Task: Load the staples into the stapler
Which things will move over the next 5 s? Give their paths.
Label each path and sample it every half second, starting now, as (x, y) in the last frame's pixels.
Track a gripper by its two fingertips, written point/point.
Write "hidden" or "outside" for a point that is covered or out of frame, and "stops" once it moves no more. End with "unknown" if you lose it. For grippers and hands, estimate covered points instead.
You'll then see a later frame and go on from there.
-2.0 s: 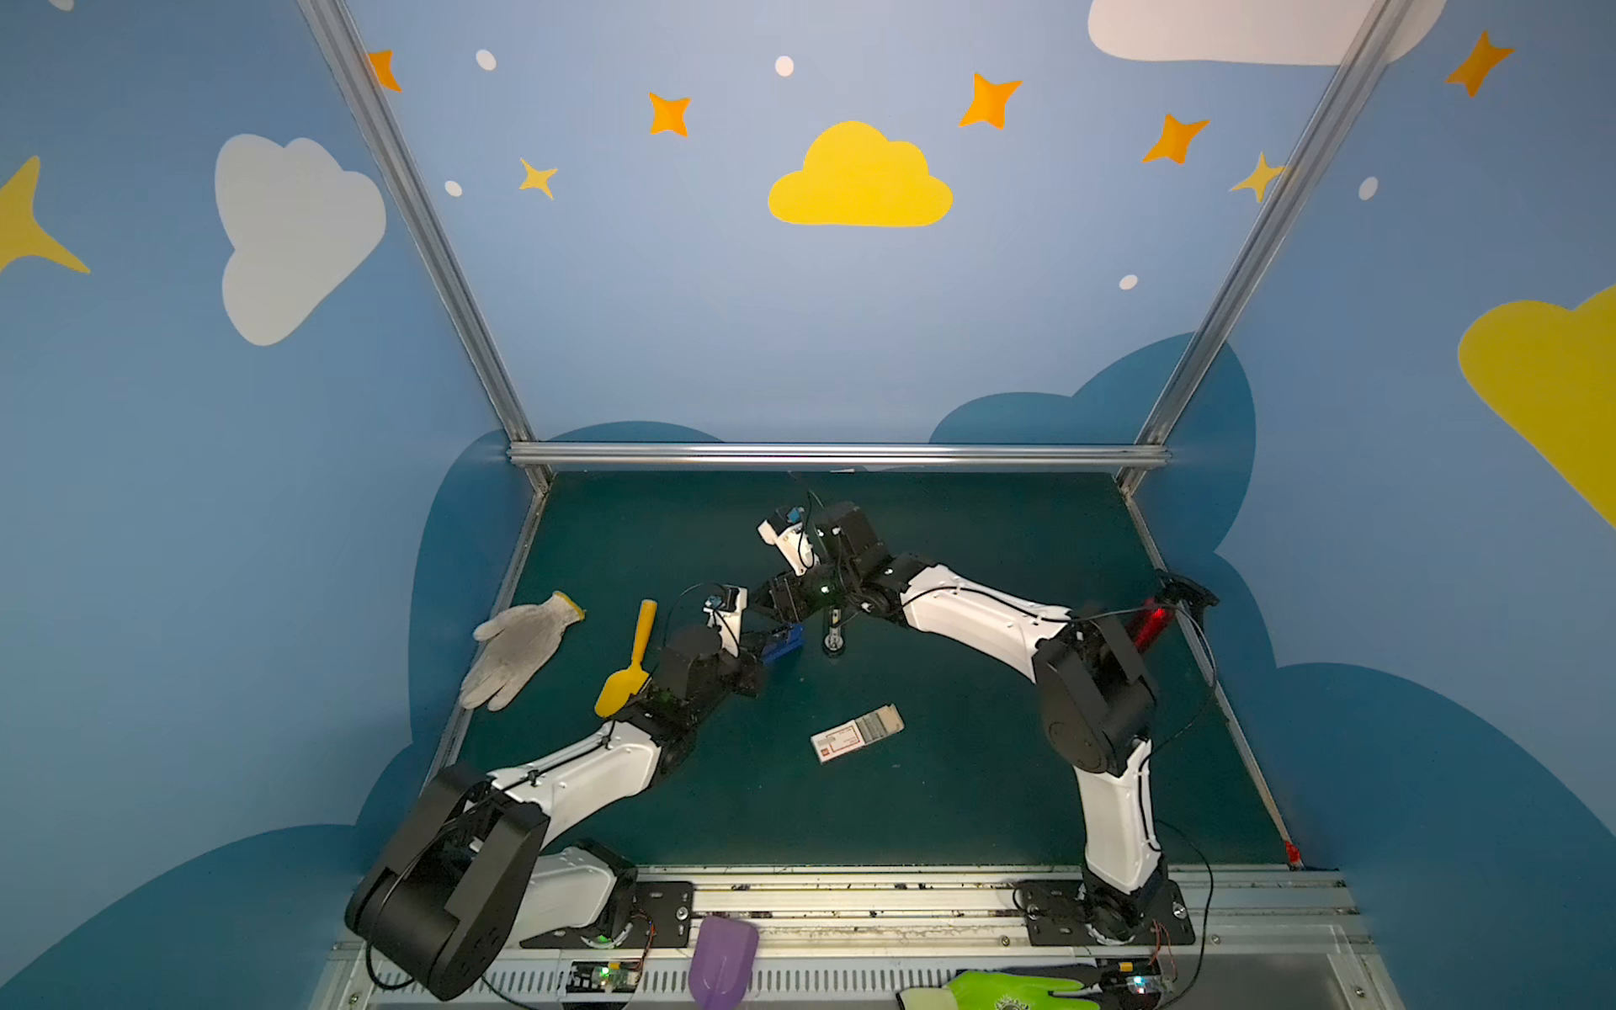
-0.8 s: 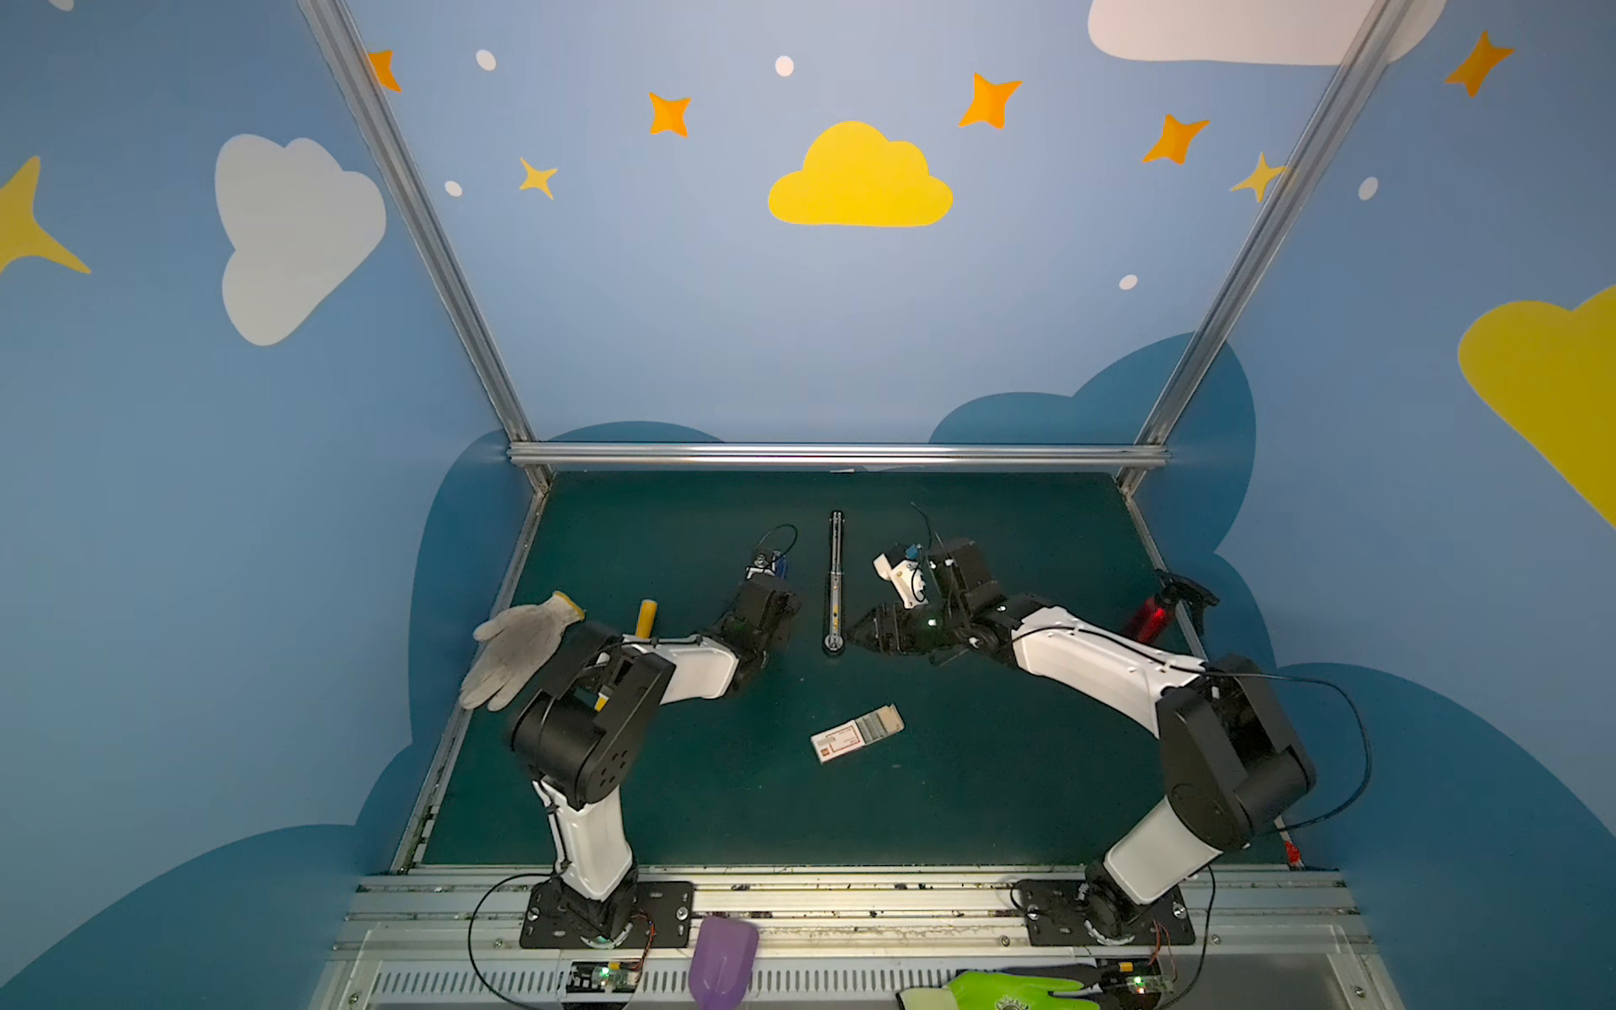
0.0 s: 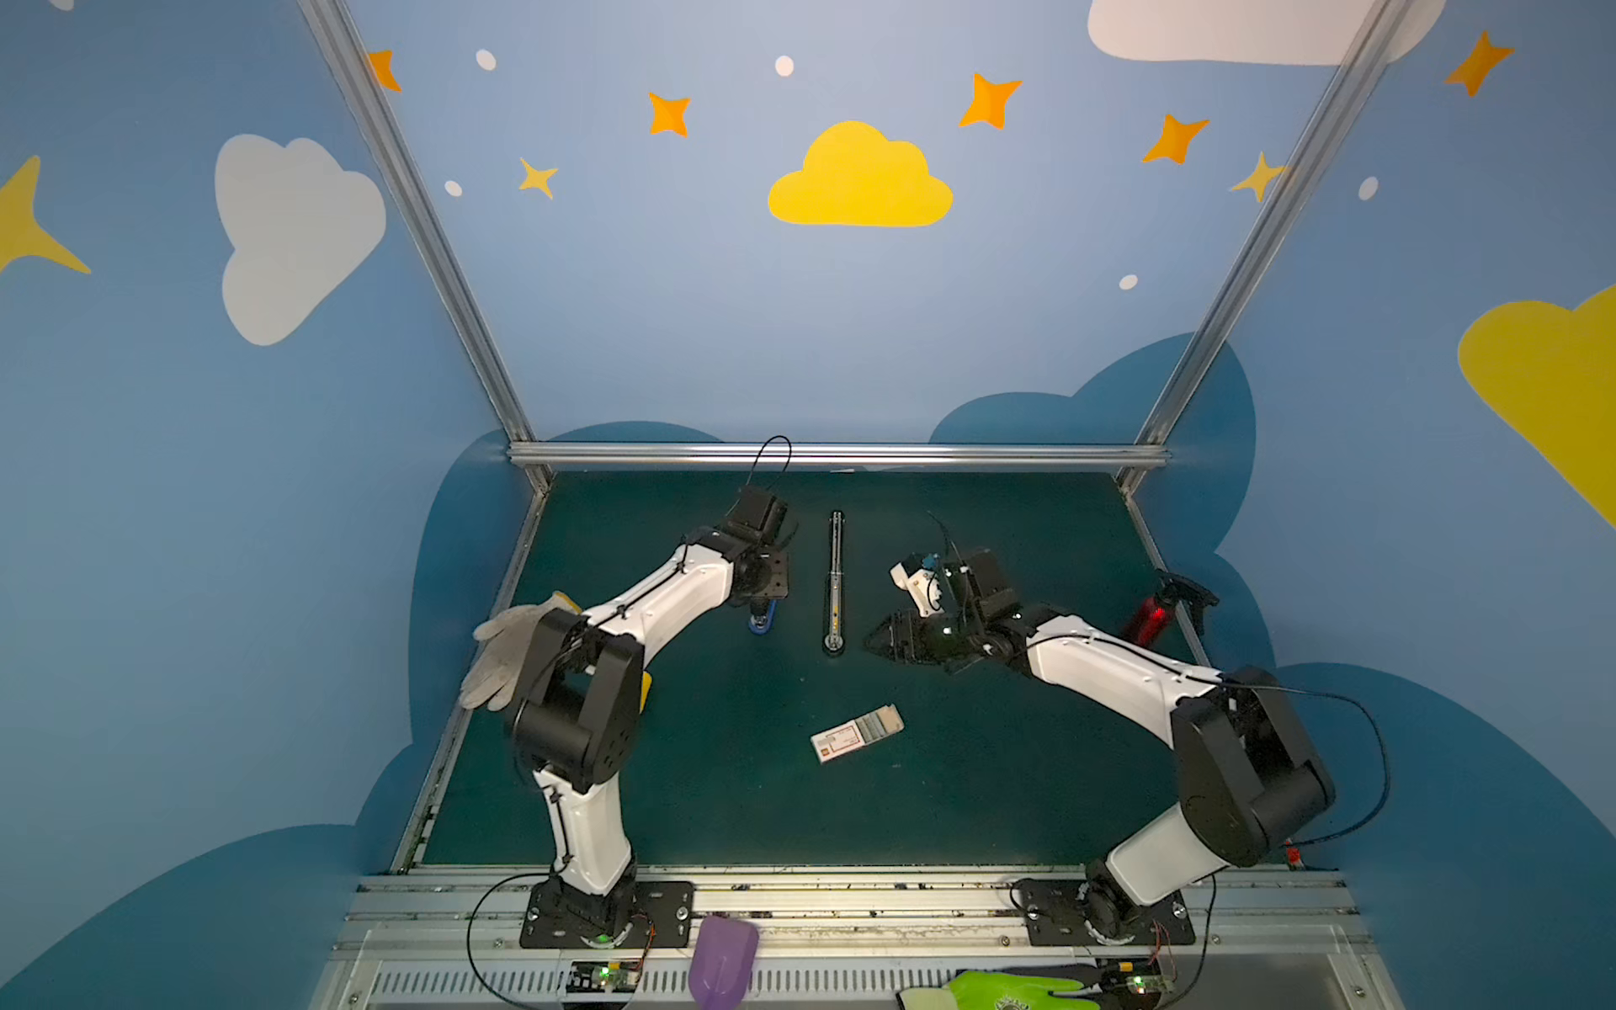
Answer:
blue stapler: (763, 596) (765, 593) (761, 591) (734, 589) stops
left gripper: (755, 598)/(775, 601) (752, 611)/(775, 614) (748, 609)/(771, 611) (719, 602)/(748, 605) (714, 633)/(746, 634) (717, 662)/(747, 659) (719, 662)/(750, 659) (725, 662)/(752, 659) (741, 644)/(760, 652) (749, 636)/(763, 649) (752, 636)/(764, 649)
right gripper: (864, 639)/(869, 651) (866, 644)/(871, 656) (866, 644)/(871, 656) (874, 670)/(881, 683) (878, 707)/(890, 716) (879, 720)/(891, 725) stops

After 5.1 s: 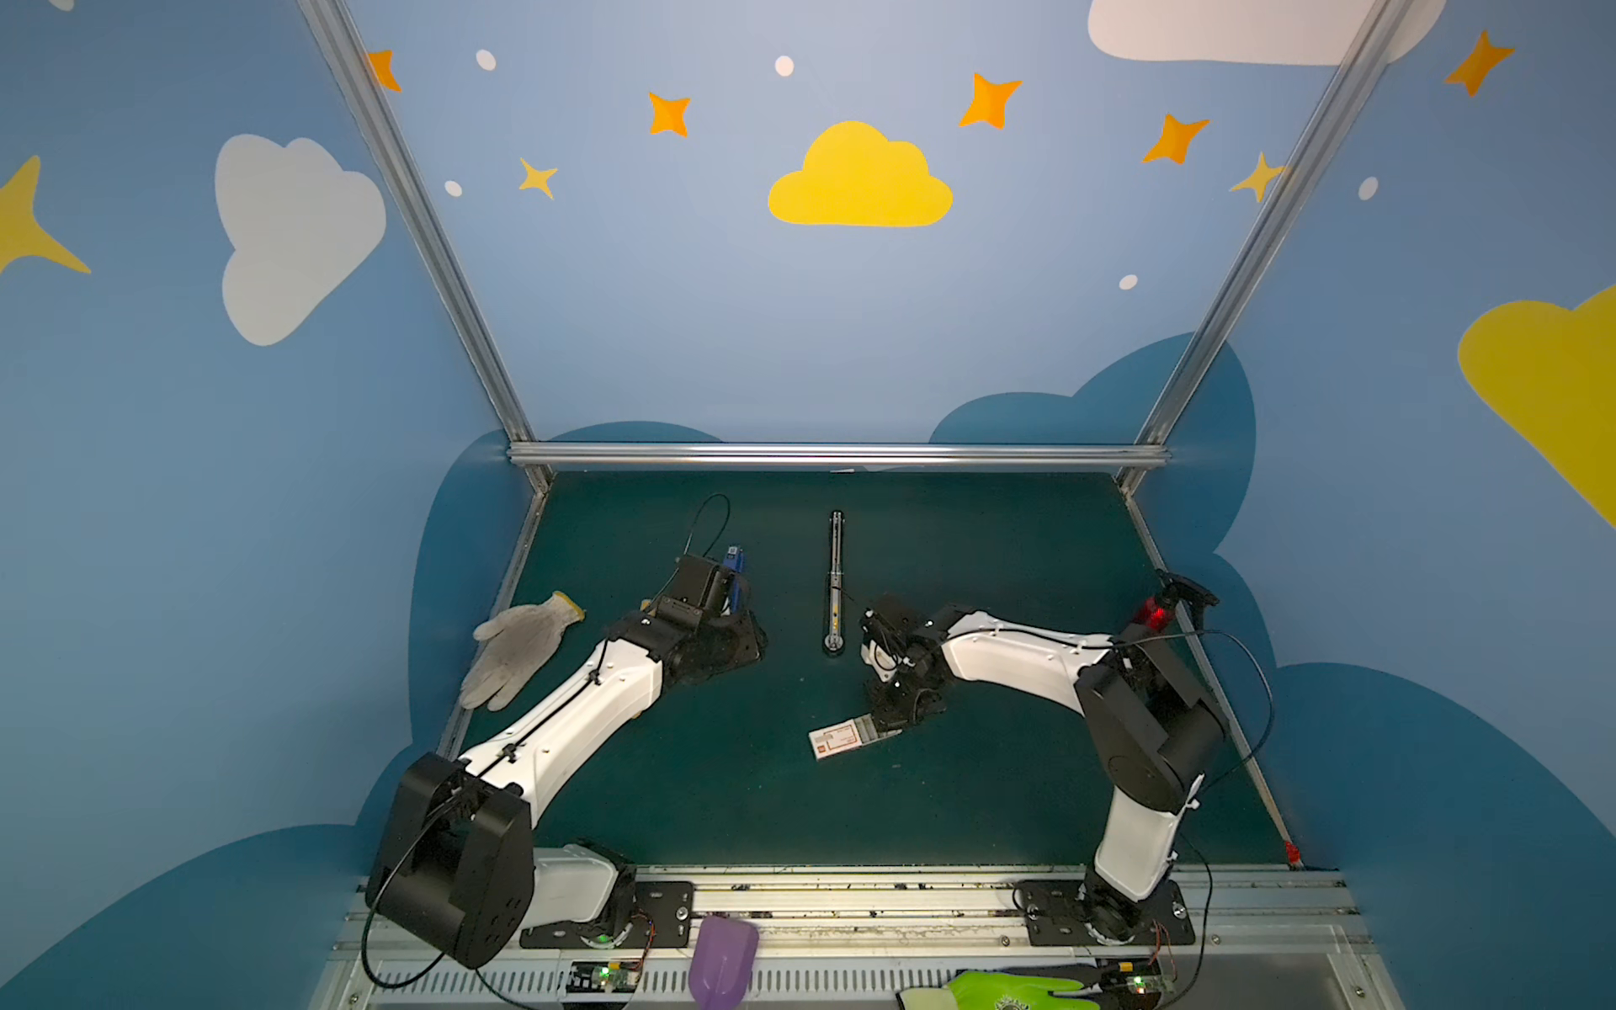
silver staple strip: (884, 722) (879, 662) (853, 614) (853, 621) (848, 622) (843, 624) (817, 620) (791, 616) (775, 614) hidden hidden
left gripper: (752, 636)/(765, 649) (785, 611)/(788, 626) (828, 588)/(831, 609) (848, 601)/(848, 616) (846, 602)/(846, 612) (843, 603)/(843, 609) (817, 603)/(817, 608) (791, 602)/(791, 607) (786, 591)/(787, 596) (813, 568)/(817, 571) (832, 563)/(837, 566)
right gripper: (881, 725)/(886, 727) (879, 662)/(881, 667) (858, 609)/(858, 614) (853, 614)/(856, 624) (858, 611)/(861, 624) (864, 609)/(866, 624) (863, 623)/(867, 636) (862, 638)/(868, 649) (867, 640)/(874, 650) (881, 624)/(886, 634) (884, 621)/(889, 631)

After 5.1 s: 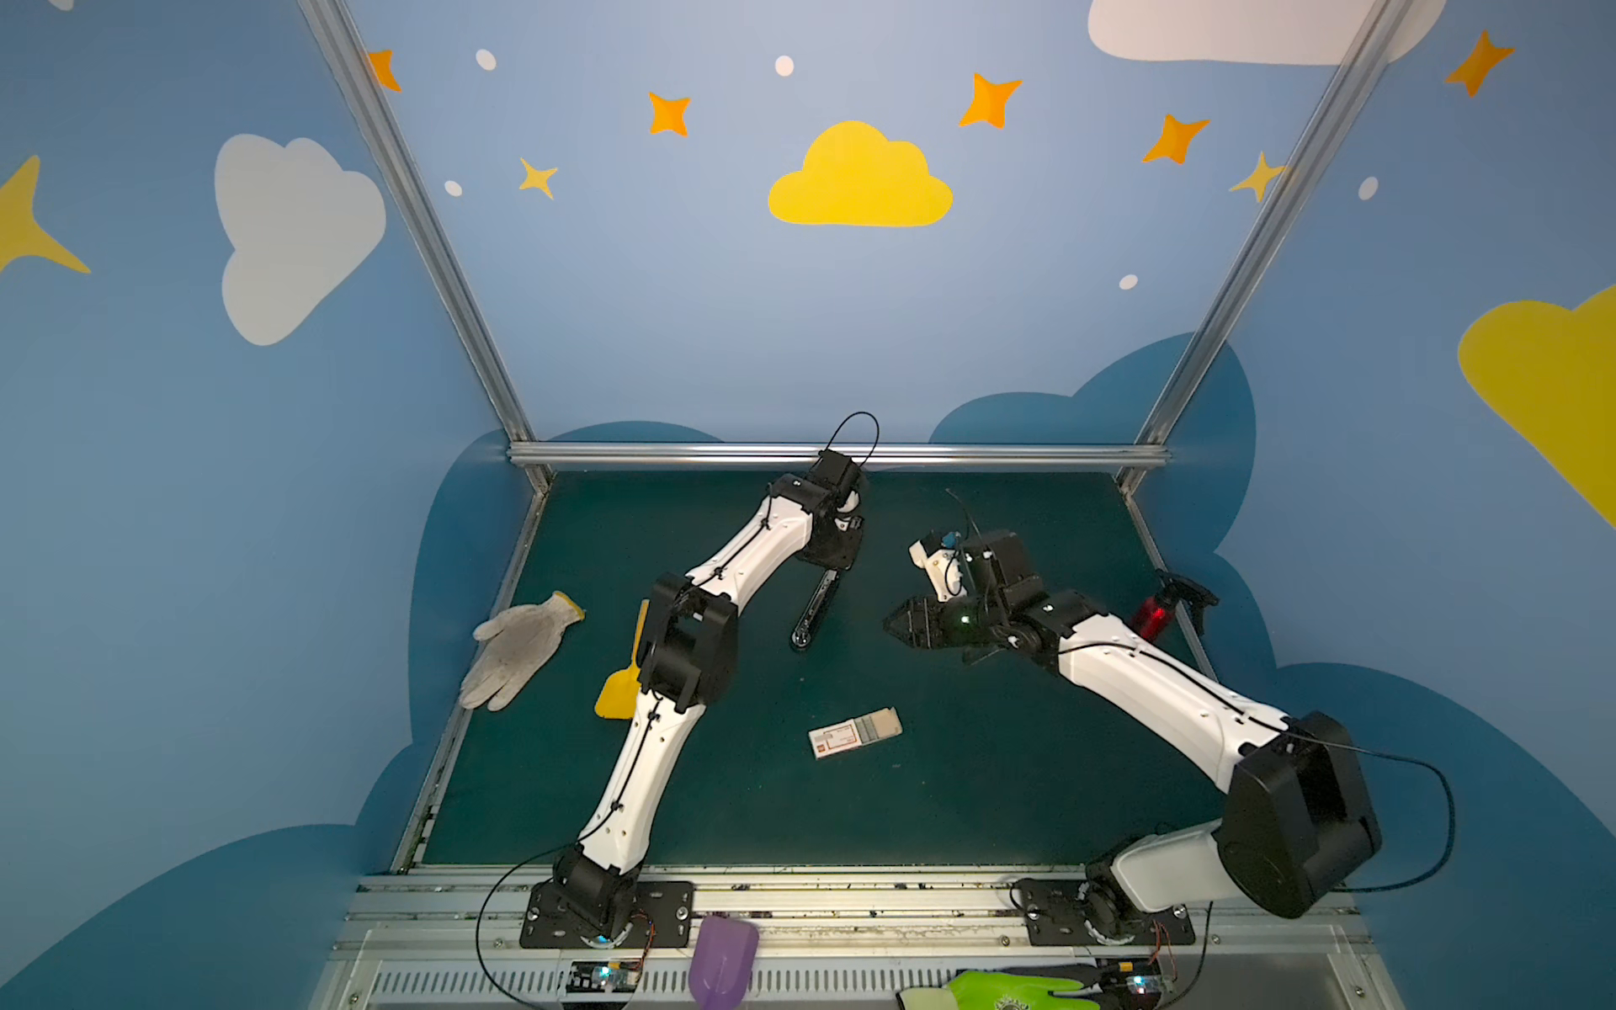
left gripper: (836, 563)/(841, 566) (833, 568)/(838, 571) (831, 573)/(836, 576) (828, 586)/(833, 588) (821, 586)/(826, 588) (824, 559)/(829, 561) (823, 559)/(828, 562) (821, 566)/(826, 569) (816, 575)/(821, 577) (810, 585)/(815, 588) (805, 595)/(810, 597)

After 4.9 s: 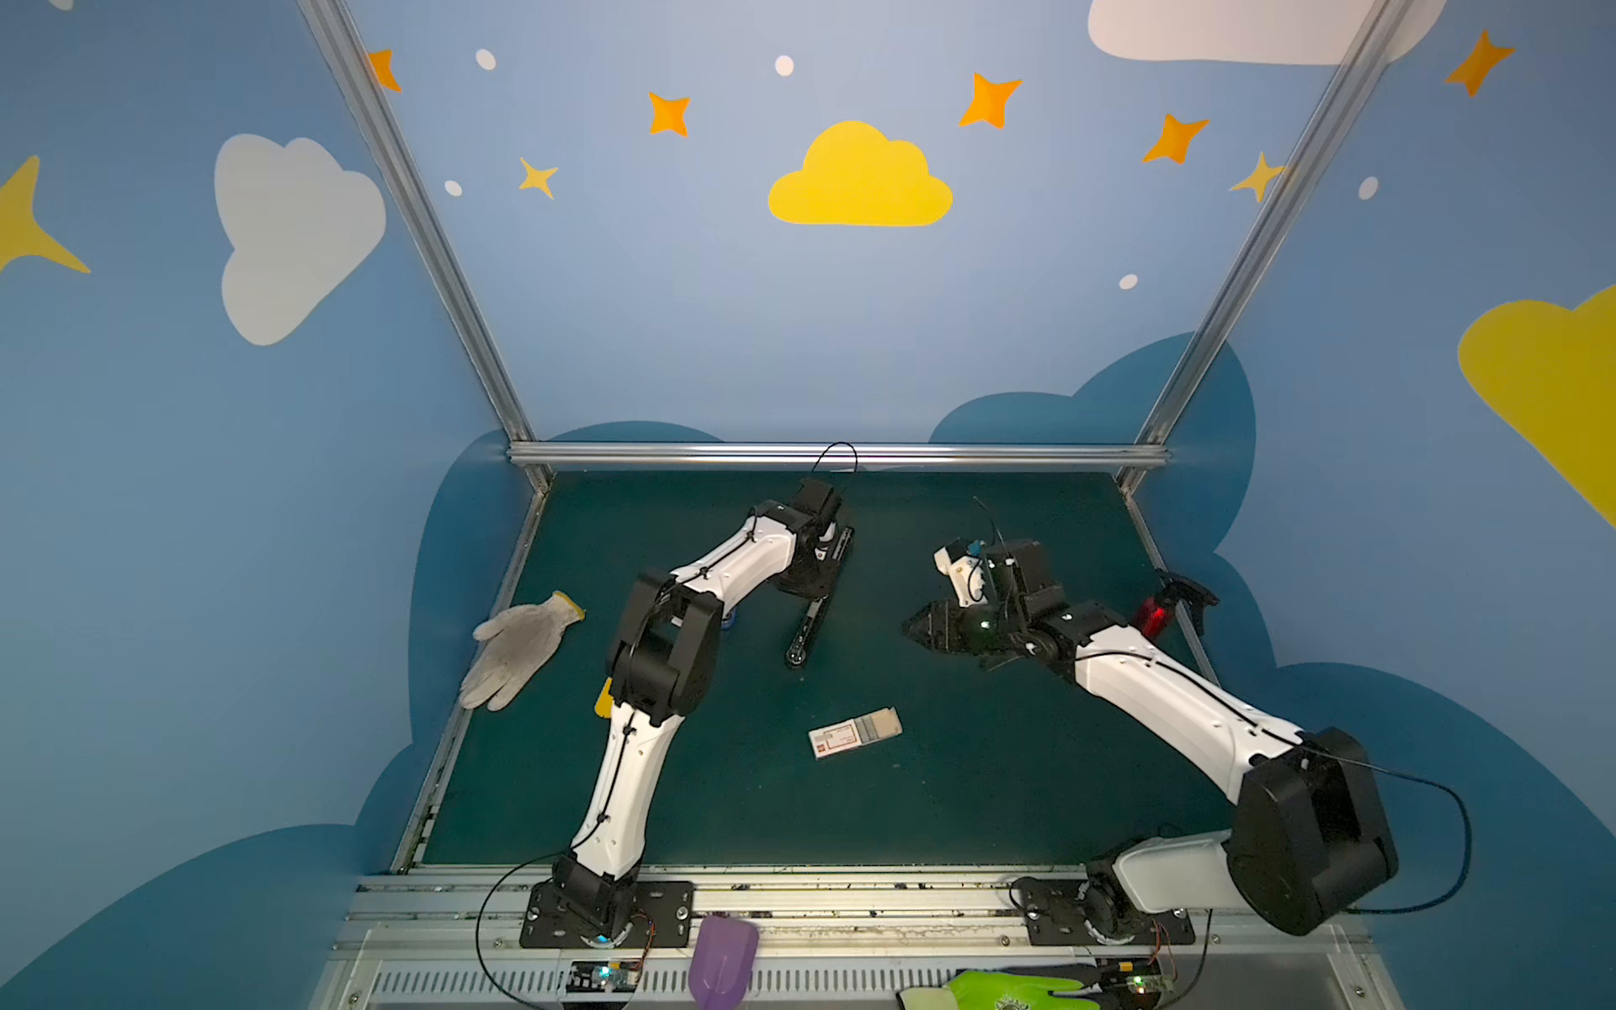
long black stapler: (821, 596) (821, 596) (821, 596) (821, 596) (821, 596) (820, 596) (818, 598) (819, 607) (820, 616) (823, 631) (819, 618)
left gripper: (805, 593)/(811, 596) (803, 601)/(808, 603) (793, 630)/(798, 633) (788, 642)/(793, 645) (792, 645)/(797, 647) (797, 652)/(802, 655) (799, 624)/(804, 627) (817, 614)/(822, 616) (836, 604)/(841, 606) (847, 614)/(852, 616) (841, 599)/(846, 601)
right gripper: (901, 624)/(906, 634) (901, 624)/(906, 634) (901, 625)/(906, 636) (901, 626)/(906, 636) (898, 627)/(903, 637) (896, 631)/(901, 641) (899, 629)/(904, 640) (910, 620)/(915, 630) (921, 611)/(926, 621) stops

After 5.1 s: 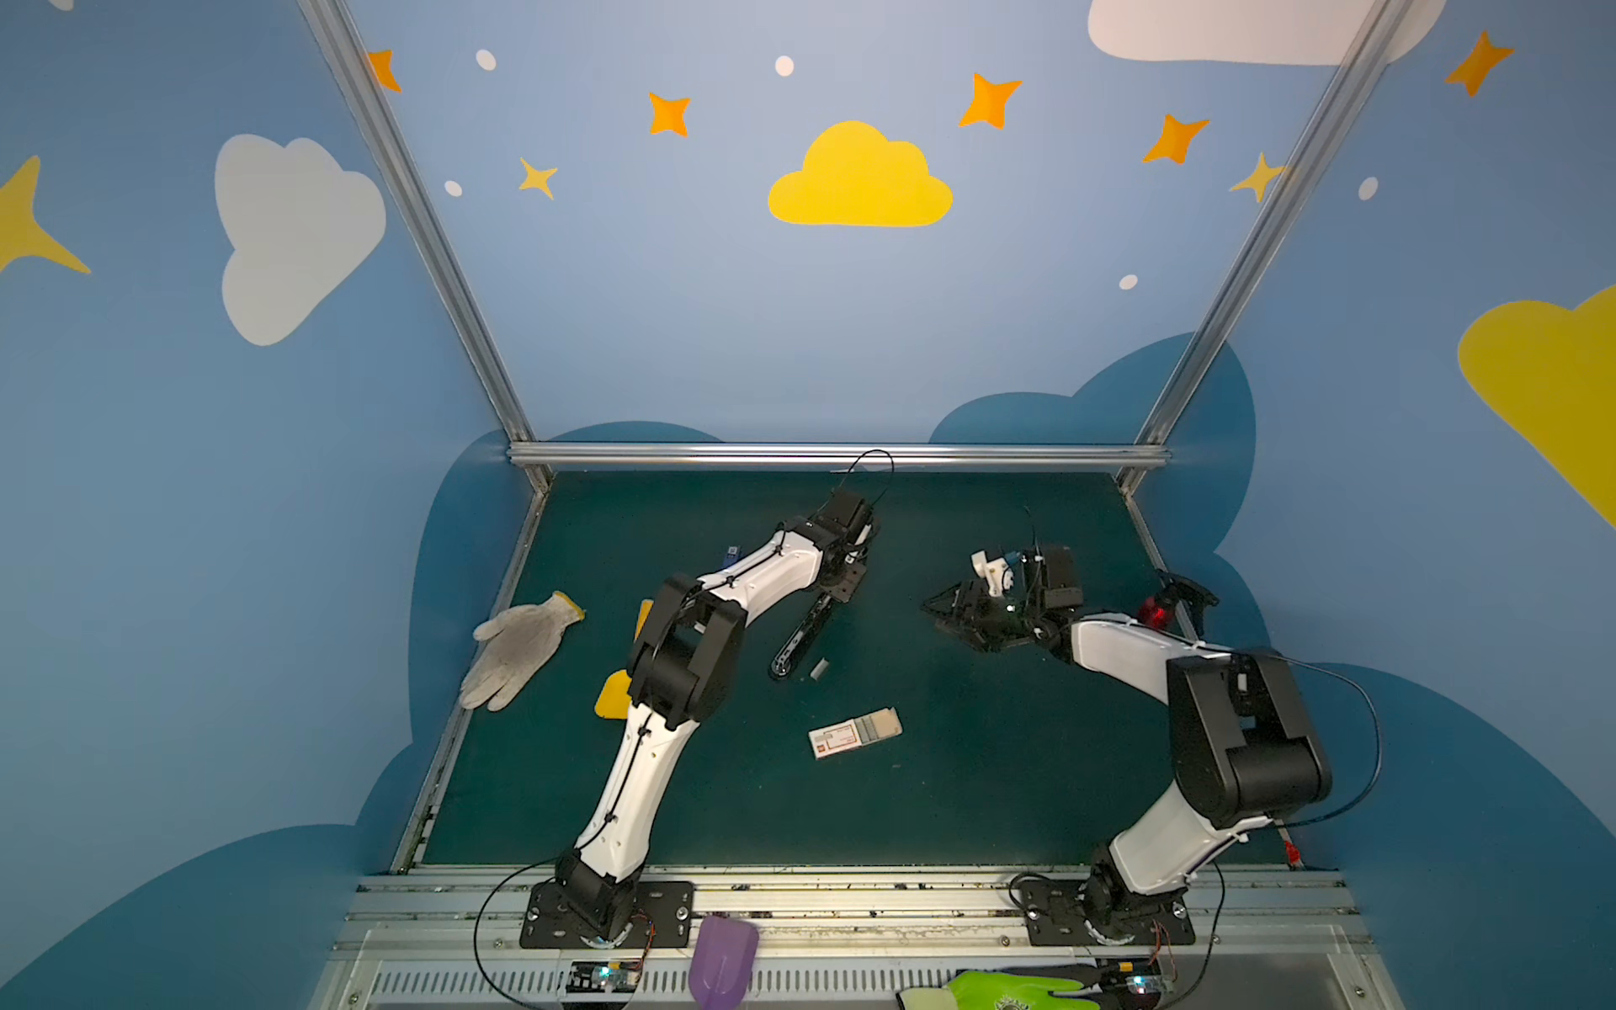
left gripper: (838, 593)/(843, 596) (814, 632)/(819, 635) (782, 684)/(787, 686) (729, 718)/(736, 718) (717, 730)/(725, 730) (728, 720)/(736, 720) (747, 705)/(755, 705) (804, 685)/(818, 685) (816, 679)/(833, 679) stops
right gripper: (922, 601)/(927, 611) (916, 625)/(922, 635) (874, 648)/(880, 658) (815, 664)/(828, 674) (807, 660)/(823, 665) (823, 672)/(838, 675) (851, 682)/(866, 687) (914, 685)/(926, 693) stops

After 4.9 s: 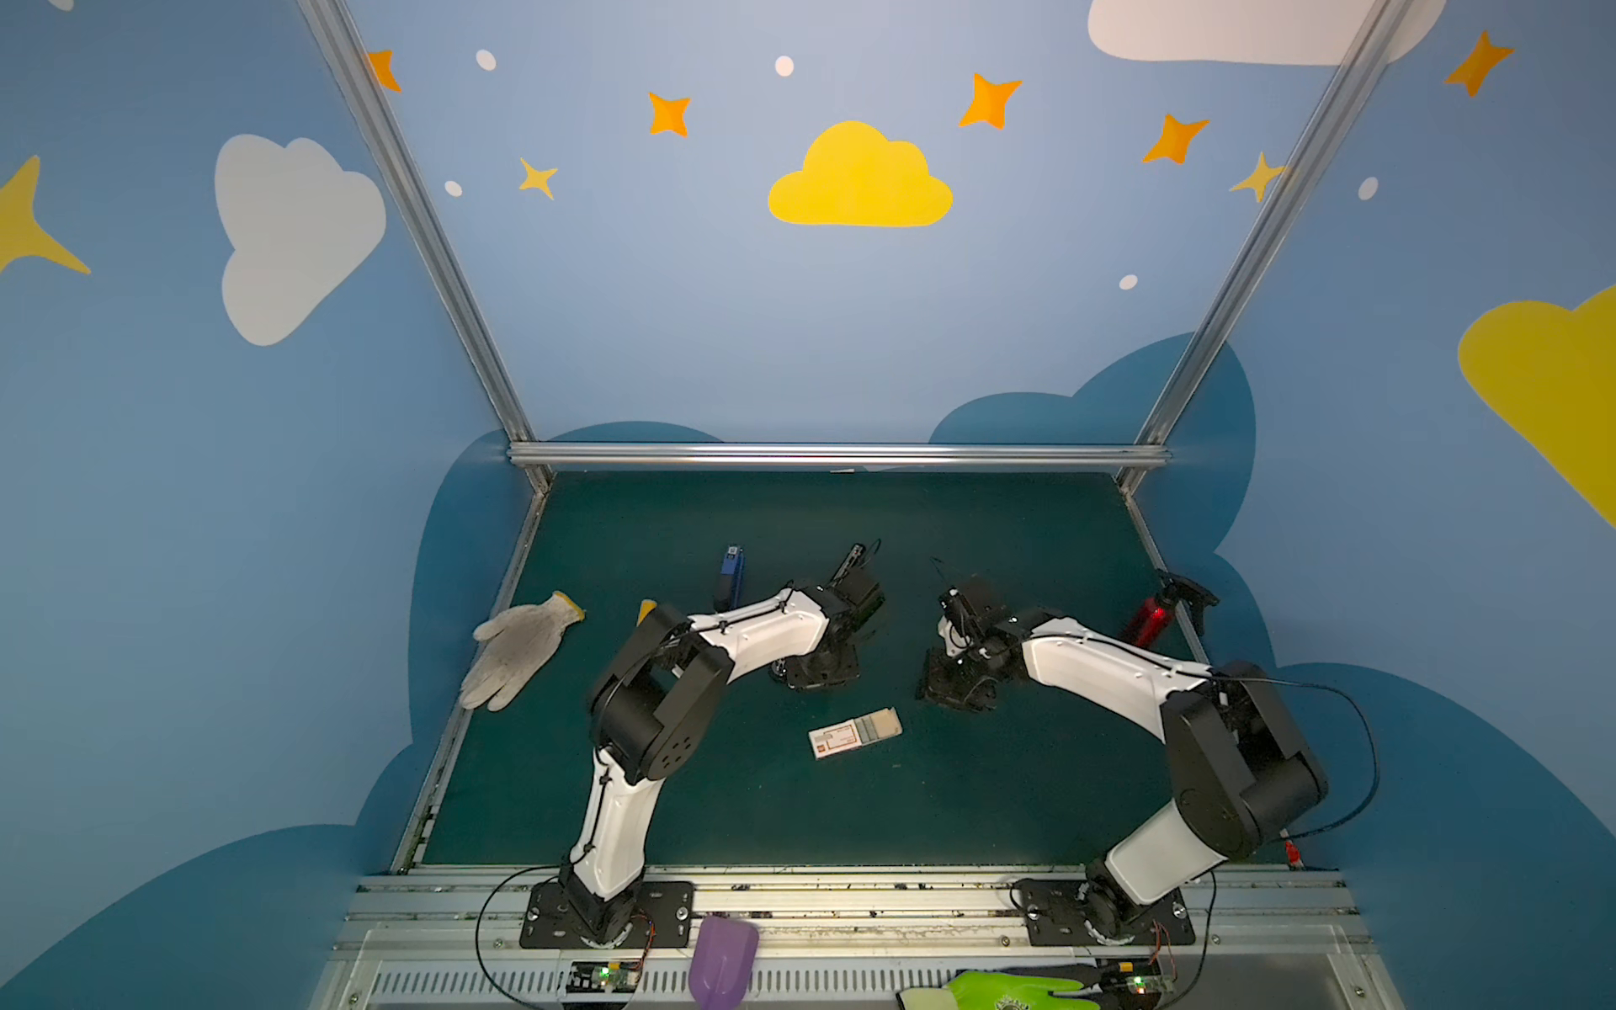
silver staple strip: hidden hidden hidden hidden (894, 578) (896, 578) (899, 581) (912, 588) (926, 596) (939, 603) (924, 603)
left gripper: (821, 679)/(828, 679) (831, 667)/(837, 667) (854, 640)/(858, 641) (874, 617)/(876, 619) (894, 593)/(894, 598) (899, 596)/(899, 601) (901, 596)/(901, 603) (850, 618)/(853, 623) (799, 640)/(806, 642) (747, 662)/(758, 662) (823, 664)/(833, 664)
right gripper: (917, 692)/(929, 699) (926, 671)/(935, 679) (935, 627)/(939, 637) (923, 596)/(925, 606) (912, 566)/(912, 576) (899, 566)/(899, 576) (896, 568)/(896, 573) (911, 573)/(911, 578) (925, 578)/(925, 583) (939, 583)/(939, 588) (922, 586)/(922, 591)

